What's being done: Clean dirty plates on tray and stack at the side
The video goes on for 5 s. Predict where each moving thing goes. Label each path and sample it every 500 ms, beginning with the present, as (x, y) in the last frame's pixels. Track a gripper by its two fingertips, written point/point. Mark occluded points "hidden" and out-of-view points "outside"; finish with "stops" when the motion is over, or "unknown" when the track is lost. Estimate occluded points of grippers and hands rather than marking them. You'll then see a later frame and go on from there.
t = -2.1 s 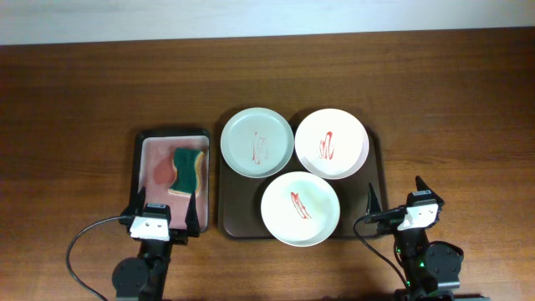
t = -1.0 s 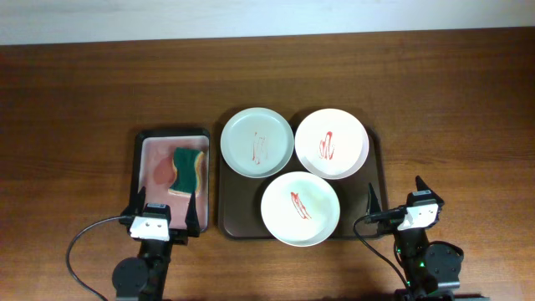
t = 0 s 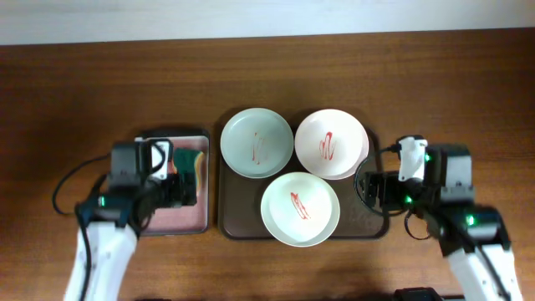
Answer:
green and yellow sponge: (186, 171) (186, 172) (185, 174) (182, 179) (176, 176) (176, 167) (186, 171) (196, 175) (197, 186) (221, 178) (283, 180)
robot's left gripper: (151, 184)/(193, 182) (170, 160)/(202, 158) (189, 175)/(189, 175) (185, 183)/(185, 183) (178, 179)/(178, 179) (170, 159)/(170, 159) (168, 156)/(168, 156) (197, 171)/(197, 171) (201, 184)/(201, 184) (214, 170)/(214, 170) (286, 179)/(286, 179)
robot's right gripper: (359, 179)/(399, 176) (350, 177)/(387, 175) (346, 183)/(383, 182) (331, 211)/(339, 211) (330, 210)/(331, 210) (328, 207)/(329, 207) stops

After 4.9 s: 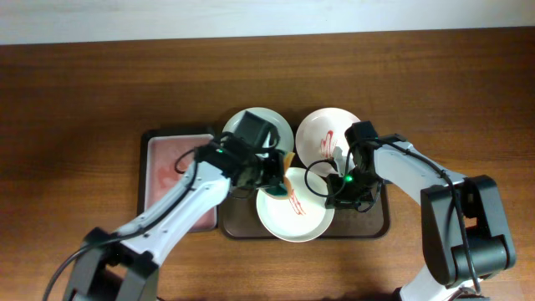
green and yellow sponge: (279, 176) (298, 194) (293, 201) (277, 190) (281, 195) (291, 202) (276, 196) (240, 182) (218, 175) (208, 173) (204, 171)
white plate: (295, 204) (295, 204) (291, 201) (294, 204) (294, 205) (292, 205) (291, 205) (292, 205) (294, 193) (296, 173) (318, 161)
robot's left gripper: (277, 173)/(277, 173) (302, 195)/(302, 195) (291, 200)/(291, 200) (270, 191)/(270, 191) (293, 194)/(293, 194) (298, 197)/(298, 197) (272, 198)/(272, 198) (235, 175)/(235, 175) (204, 169)/(204, 169) stops
robot's right gripper: (326, 207)/(330, 207) (326, 207)/(330, 207) (326, 209)/(327, 209) (329, 212)/(332, 212) (327, 207)/(332, 207) (328, 207)/(329, 207) (324, 207)/(325, 207) (326, 208)/(327, 208) (357, 189)/(357, 189) (355, 174)/(355, 173) (337, 163)/(337, 163)

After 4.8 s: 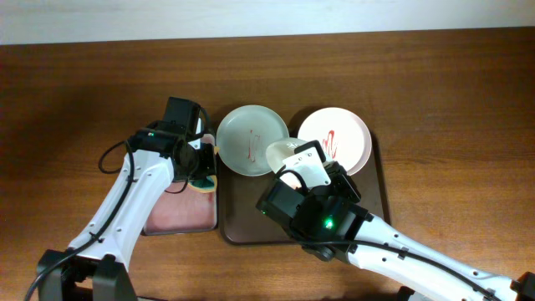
green and yellow sponge: (204, 171) (204, 171) (204, 171) (204, 171) (204, 171) (204, 171) (204, 171) (204, 171) (205, 171) (206, 171) (229, 178)
white plate: (299, 161) (347, 161) (395, 160) (425, 160) stops
pale green plate: (252, 140) (252, 140) (252, 140) (252, 140) (252, 140) (251, 189) (258, 197) (260, 197) (259, 196) (258, 194) (257, 191)
robot's left gripper: (202, 168)/(202, 168) (202, 168)/(202, 168) (202, 168)/(202, 168) (202, 168)/(202, 168) (202, 168)/(202, 168) (202, 168)/(202, 168) (202, 168)/(202, 168) (202, 168)/(202, 168) (202, 168)/(202, 168) (202, 168)/(202, 168) (226, 170)/(226, 170)
robot's right gripper: (336, 165)/(337, 165) (374, 160)/(374, 160) (460, 182)/(460, 182) (370, 141)/(385, 149) (277, 156)/(294, 156) (285, 203)/(285, 203) (288, 191)/(301, 194) (284, 168)/(299, 163) (291, 182)/(291, 182) (291, 193)/(298, 194) (294, 193)/(294, 193)

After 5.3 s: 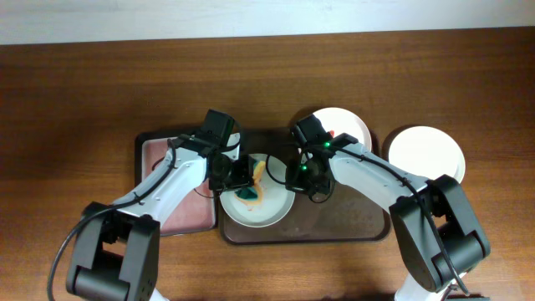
green and yellow sponge: (250, 183) (252, 188) (246, 191) (225, 189) (204, 187) (194, 186) stops
pale green plate: (257, 190) (255, 186) (257, 183) (268, 180) (280, 177) (289, 168) (296, 154) (303, 141) (302, 137) (300, 137) (367, 129)
robot's left gripper: (250, 182)/(250, 182) (265, 188)/(265, 188) (239, 188)/(239, 188) (206, 165)/(206, 165) (191, 181)/(195, 181) (178, 177)/(204, 173) (189, 169)/(193, 169) (183, 193)/(204, 191) (192, 194)/(195, 193) (184, 194)/(203, 193) (183, 194)/(203, 193)
robot's right gripper: (291, 188)/(293, 188) (292, 188)/(292, 188) (290, 189)/(290, 189) (285, 186)/(295, 188) (300, 193)/(300, 193) (342, 152)/(342, 152) (335, 148)/(335, 148) (336, 147)/(337, 147) (338, 141)/(338, 141) (328, 137)/(328, 137) (411, 140)/(412, 140)

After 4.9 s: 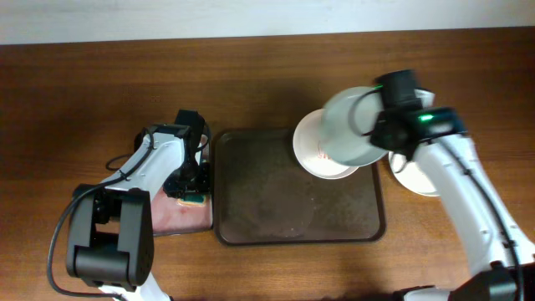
green and yellow sponge: (193, 189) (193, 189) (193, 189) (193, 189) (193, 189) (193, 188) (194, 183) (192, 177) (181, 157) (174, 145) (179, 154)
pale green plate: (357, 126) (435, 147) (427, 160) stops
pale pink plate: (330, 144) (330, 144) (330, 144) (327, 149) (300, 168) (295, 172) (295, 168) stops
robot's left gripper: (183, 194)/(203, 193) (183, 194)/(204, 192) (183, 194)/(204, 192) (183, 194)/(204, 192) (183, 193)/(205, 191) (184, 193)/(204, 191) (181, 181)/(203, 177) (193, 177)/(193, 177) (169, 152)/(169, 152) (158, 142)/(158, 142) (163, 144)/(163, 144)
robot's right gripper: (390, 137)/(390, 137) (467, 168)/(472, 172) (390, 135)/(407, 141) (361, 153)/(364, 153) (321, 174)/(332, 176) (330, 170)/(331, 171) (329, 172)/(329, 172) (326, 171)/(326, 171) stops

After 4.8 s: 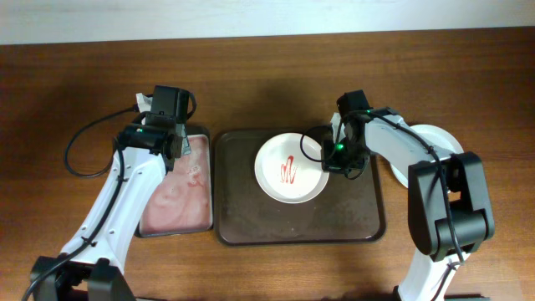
green and yellow sponge: (174, 145) (186, 166) (242, 152) (279, 178) (252, 176) (279, 176) (277, 180) (275, 183) (269, 181) (249, 168) (225, 173)
pale pink plate: (292, 168) (292, 168) (279, 178) (275, 182) (273, 182) (274, 184) (273, 182) (273, 181) (272, 181) (274, 178) (284, 171)
robot's left gripper: (158, 142)/(158, 142) (180, 163)/(180, 163) (247, 153)/(247, 153) (280, 177)/(280, 177) (252, 176)/(252, 176) (280, 175)/(280, 175) (255, 176)/(255, 176) (271, 178)/(271, 178) (267, 181)/(267, 181) (246, 162)/(246, 162) (191, 161)/(191, 161)
robot's right gripper: (325, 170)/(325, 170) (325, 170)/(325, 170) (309, 180)/(309, 180) (309, 180)/(309, 180) (308, 181)/(308, 181) (309, 182)/(309, 182) (307, 182)/(307, 182) (307, 182)/(307, 182) (307, 182)/(307, 182) (304, 181)/(310, 182) (314, 180)/(314, 180)

